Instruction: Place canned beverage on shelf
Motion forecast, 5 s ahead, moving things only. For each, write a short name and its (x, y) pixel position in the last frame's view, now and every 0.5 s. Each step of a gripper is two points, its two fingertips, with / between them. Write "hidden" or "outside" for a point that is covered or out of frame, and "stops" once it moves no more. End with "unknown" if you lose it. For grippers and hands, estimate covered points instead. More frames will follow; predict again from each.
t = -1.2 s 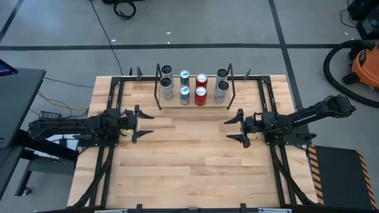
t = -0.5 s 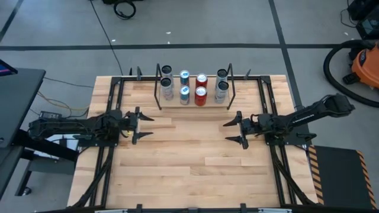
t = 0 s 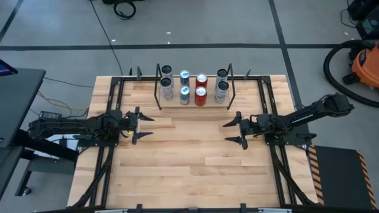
robot's left gripper: (154, 121)/(154, 133) (154, 121)/(154, 133) (154, 120)/(153, 132) (151, 116)/(151, 129) (147, 114)/(147, 127) stops
robot's right gripper: (224, 138)/(222, 126) (226, 137)/(224, 124) (240, 127)/(237, 114) (252, 122)/(248, 108) (263, 117)/(258, 103) (263, 114)/(259, 100) stops

